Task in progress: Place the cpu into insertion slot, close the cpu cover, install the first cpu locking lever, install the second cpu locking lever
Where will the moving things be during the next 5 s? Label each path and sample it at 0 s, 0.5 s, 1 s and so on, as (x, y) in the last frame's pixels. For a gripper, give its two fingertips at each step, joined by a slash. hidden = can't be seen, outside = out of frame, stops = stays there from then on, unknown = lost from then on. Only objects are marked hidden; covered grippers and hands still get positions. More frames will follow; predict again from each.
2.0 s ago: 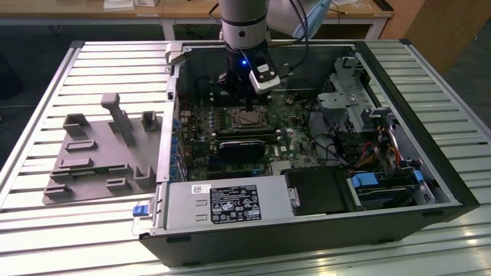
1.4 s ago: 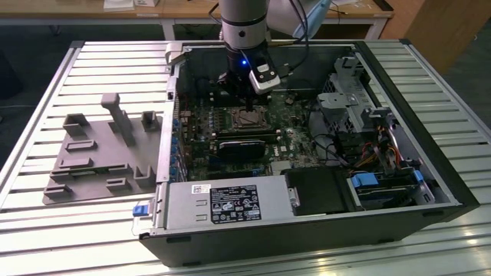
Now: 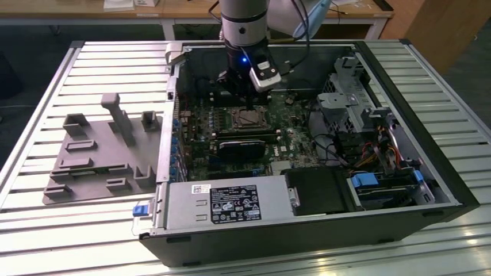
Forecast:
gripper: (250, 111)/(250, 111) (251, 113)/(251, 113) (251, 115)/(251, 115) (252, 118)/(252, 118) (253, 121)/(253, 121) (253, 124)/(253, 124) (252, 125)/(252, 125) (249, 127)/(249, 127) stops

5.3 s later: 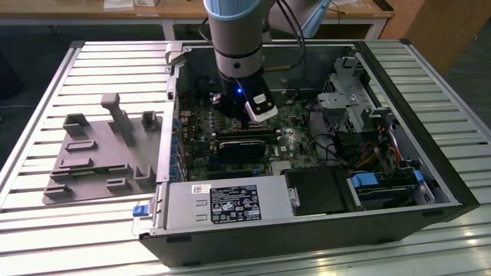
gripper: (245, 129)/(245, 129) (244, 131)/(243, 131) (241, 132)/(241, 132) (239, 131)/(239, 131) (237, 131)/(237, 131) (233, 130)/(233, 130) (232, 130)/(232, 130) (232, 129)/(232, 129) (232, 130)/(232, 130) (232, 129)/(232, 129) (232, 124)/(232, 124)

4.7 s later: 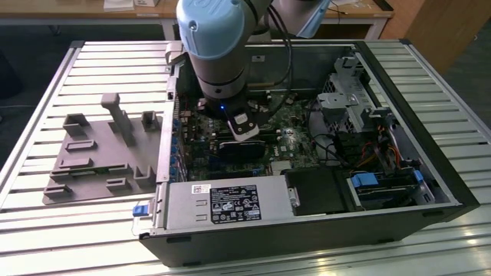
gripper: (232, 127)/(232, 127) (232, 123)/(232, 123) (232, 118)/(232, 118) (233, 116)/(233, 116) (234, 118)/(234, 118) (239, 118)/(239, 118) (245, 118)/(245, 118) (248, 119)/(248, 119) (248, 121)/(248, 121) (245, 123)/(245, 123) (243, 125)/(243, 125)

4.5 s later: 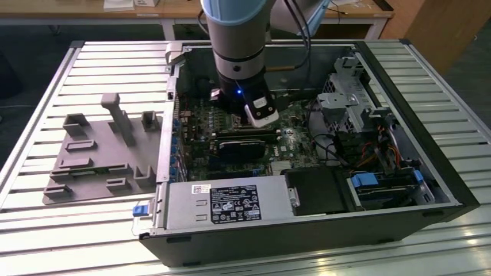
gripper: (245, 123)/(245, 123) (243, 125)/(243, 125) (241, 127)/(241, 127) (238, 127)/(238, 127) (237, 129)/(237, 129) (235, 129)/(235, 129) stops

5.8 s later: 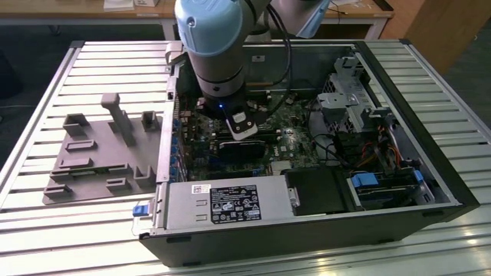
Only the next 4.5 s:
gripper: (232, 127)/(232, 127) (232, 123)/(232, 123) (234, 124)/(234, 124) (239, 124)/(239, 124) (245, 124)/(245, 124) (250, 124)/(250, 124) (251, 122)/(251, 122) (251, 119)/(251, 119) stops

